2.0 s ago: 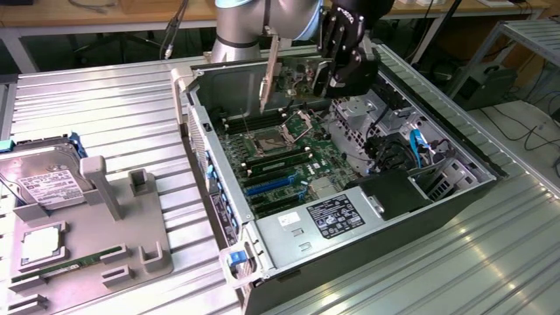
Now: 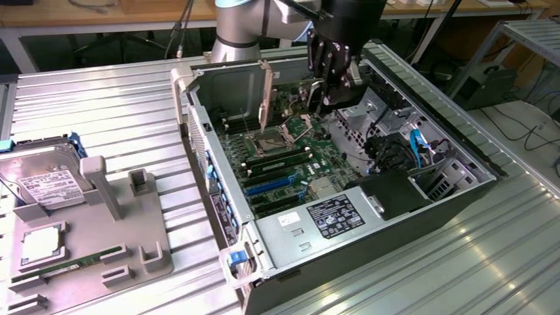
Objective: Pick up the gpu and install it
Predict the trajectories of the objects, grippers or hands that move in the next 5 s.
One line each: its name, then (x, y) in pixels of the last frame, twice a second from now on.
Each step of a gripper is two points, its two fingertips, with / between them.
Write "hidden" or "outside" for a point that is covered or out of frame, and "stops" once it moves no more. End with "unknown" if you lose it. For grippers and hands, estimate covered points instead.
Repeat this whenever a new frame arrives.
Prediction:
graphics card with metal bracket: (304, 101) (303, 103) (301, 105) (299, 108) (297, 111) (295, 113) (294, 114) (294, 116) (293, 118) (292, 122) (291, 126)
gripper: (318, 102)/(323, 110) (317, 105)/(322, 113) (315, 106)/(320, 114) (312, 108)/(317, 116) (309, 111)/(315, 119) (307, 114)/(312, 122) (305, 115)/(311, 123) (304, 116)/(310, 124) (304, 118)/(309, 126) (303, 121)/(308, 129) (301, 126)/(307, 134)

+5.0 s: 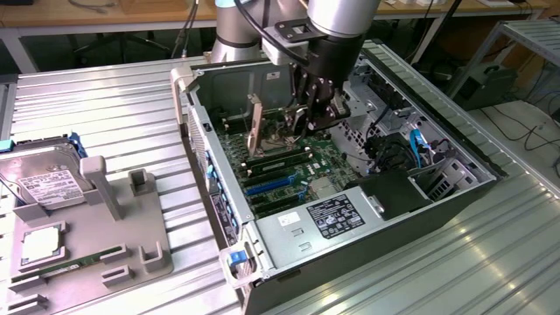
graphics card with metal bracket: (291, 126) (291, 129) (291, 131) (290, 132) (290, 135) (290, 137) (290, 141) (289, 144) (287, 147) (285, 149) (283, 151)
gripper: (301, 126)/(307, 134) (300, 128)/(306, 136) (300, 129)/(306, 138) (300, 131)/(305, 139) (300, 132)/(305, 140) (299, 135)/(304, 143) (300, 139)/(305, 146) (301, 142)/(306, 150) (299, 145)/(304, 153) (297, 148)/(302, 156) (294, 151)/(298, 159)

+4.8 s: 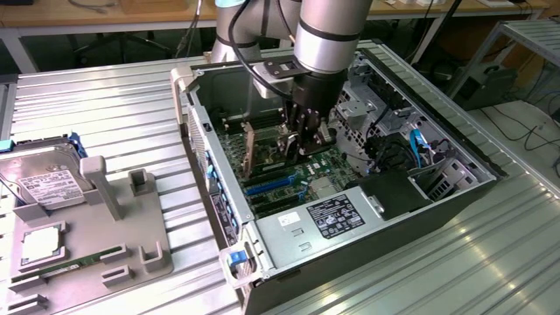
graphics card with metal bracket: (284, 151) (282, 153) (280, 155) (278, 157) (276, 160) (274, 161) (273, 163) (272, 165) (270, 166) stops
gripper: (295, 150)/(300, 158) (293, 153)/(297, 161) (291, 155)/(296, 163) (288, 158)/(293, 166) (285, 162)/(290, 169) (284, 162)/(289, 170) (282, 166)/(286, 174) (280, 169)/(284, 176) stops

